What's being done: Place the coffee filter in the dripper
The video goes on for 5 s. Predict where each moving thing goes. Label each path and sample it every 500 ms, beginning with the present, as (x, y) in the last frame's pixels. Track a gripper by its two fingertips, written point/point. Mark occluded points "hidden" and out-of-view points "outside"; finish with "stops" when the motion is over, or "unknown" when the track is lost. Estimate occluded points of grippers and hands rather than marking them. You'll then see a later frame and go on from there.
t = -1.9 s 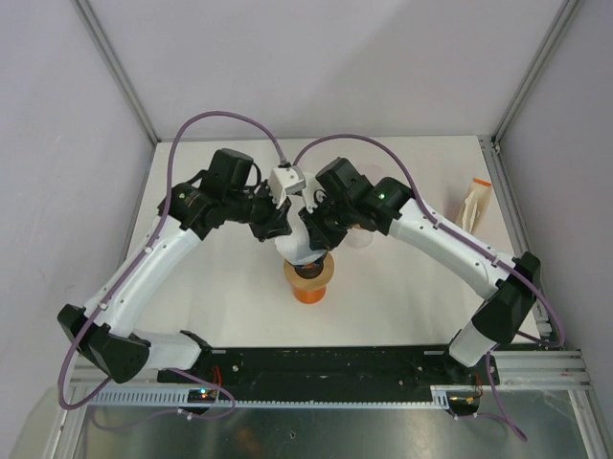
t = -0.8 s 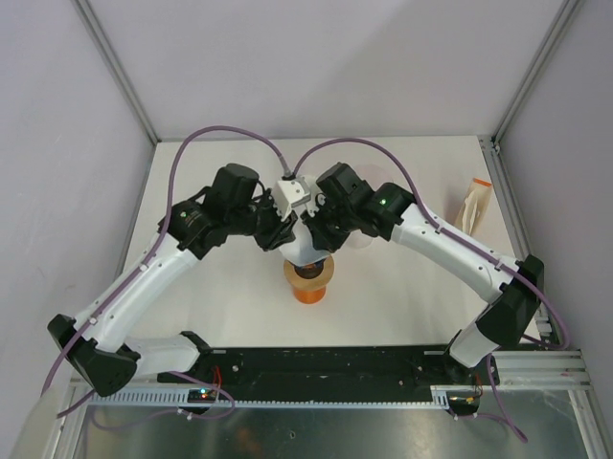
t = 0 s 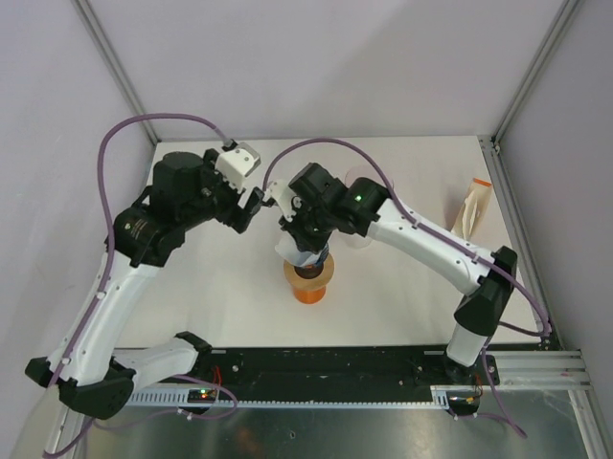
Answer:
robot's left gripper: (232, 182)/(260, 206) (219, 180)/(249, 203) (217, 186)/(246, 209) (216, 182)/(247, 204) (216, 177)/(247, 199) (217, 176)/(248, 198) (217, 175)/(248, 197) (224, 177)/(254, 200) (236, 172)/(265, 196) (246, 161)/(274, 185) (249, 161)/(275, 184)
robot's right gripper: (300, 249)/(300, 249) (305, 250)/(305, 250) (307, 254)/(307, 254) (308, 265)/(308, 265) (306, 261)/(308, 257) (306, 257)/(311, 247) (304, 254)/(310, 243) (312, 224)/(327, 203) (439, 174)/(471, 174) (472, 201)/(486, 205) (470, 203)/(480, 205)

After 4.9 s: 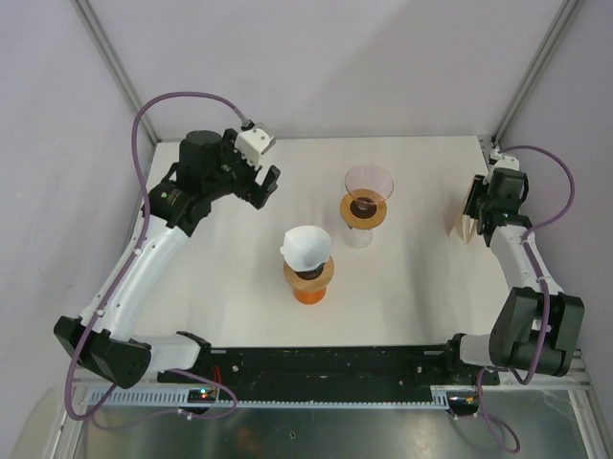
white paper coffee filter: (470, 210) (470, 210) (470, 210) (470, 210) (473, 204) (475, 178) (432, 168) (373, 184) (353, 200) (345, 205) (342, 211)
robot's left gripper: (249, 161)/(276, 185) (248, 157)/(274, 180) (249, 158)/(275, 181) (249, 158)/(275, 181) (250, 158)/(276, 182) (253, 159)/(278, 183) (285, 164)/(295, 201) (333, 186)/(317, 227) (361, 195)/(336, 227) (344, 195)/(331, 213) (330, 204)/(330, 204)
robot's right gripper: (470, 203)/(480, 205) (471, 205)/(480, 206) (472, 208)/(481, 209) (476, 209)/(477, 210) (479, 204)/(479, 204) (486, 178)/(486, 178) (424, 149)/(424, 149) (377, 171)/(377, 171) (349, 193)/(349, 193) (345, 195)/(345, 195) (341, 200)/(341, 200)

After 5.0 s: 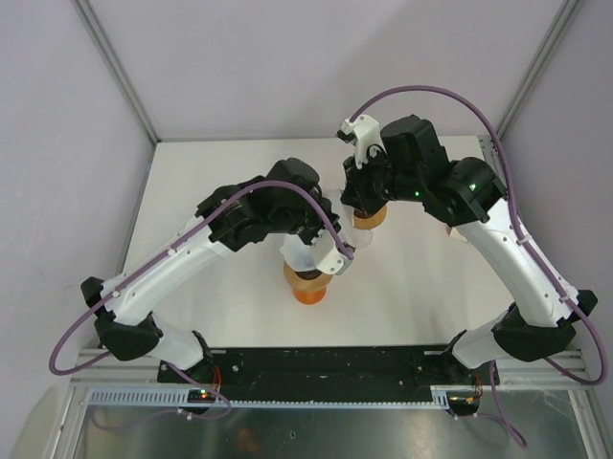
white paper coffee filter: (342, 211) (344, 211) (343, 209) (345, 207) (347, 203) (354, 196) (374, 178) (371, 166) (369, 175) stops
robot's left gripper: (330, 204)/(330, 204) (330, 209)/(330, 209) (329, 208)/(329, 208) (331, 209)/(331, 209) (334, 210)/(334, 210) (338, 205)/(338, 205) (339, 184)/(325, 215) (307, 132)/(316, 165) (305, 141)/(317, 171) stops
robot's right gripper: (342, 199)/(342, 199) (345, 193)/(359, 183) (333, 209)/(352, 194) (340, 197)/(347, 193) (346, 190)/(346, 190) (354, 181)/(354, 181) (383, 166)/(383, 166) (373, 168)/(373, 168) (368, 181)/(368, 181) (362, 184)/(371, 180) (366, 173)/(381, 166)

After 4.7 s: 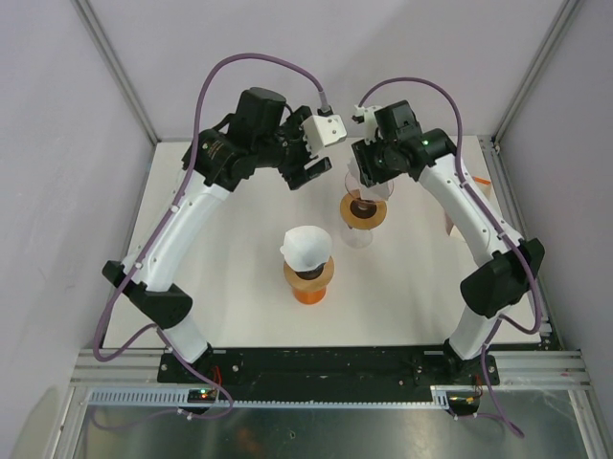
robot's left gripper: (307, 143)/(319, 174) (307, 143)/(319, 173) (300, 138)/(313, 170) (297, 139)/(310, 171) (295, 139)/(309, 171) (295, 139)/(308, 171) (295, 138)/(308, 171) (290, 137)/(305, 169) (233, 133)/(260, 158) (196, 194)/(227, 203) (190, 219)/(222, 221)
robot's right gripper: (363, 181)/(376, 175) (371, 159)/(385, 153) (373, 167)/(373, 167) (363, 190)/(363, 190) (364, 203)/(364, 203) (364, 199)/(364, 199) (365, 191)/(366, 190) (366, 171)/(376, 165) (431, 152)/(468, 150) (437, 188)/(472, 191) (433, 204)/(467, 207)

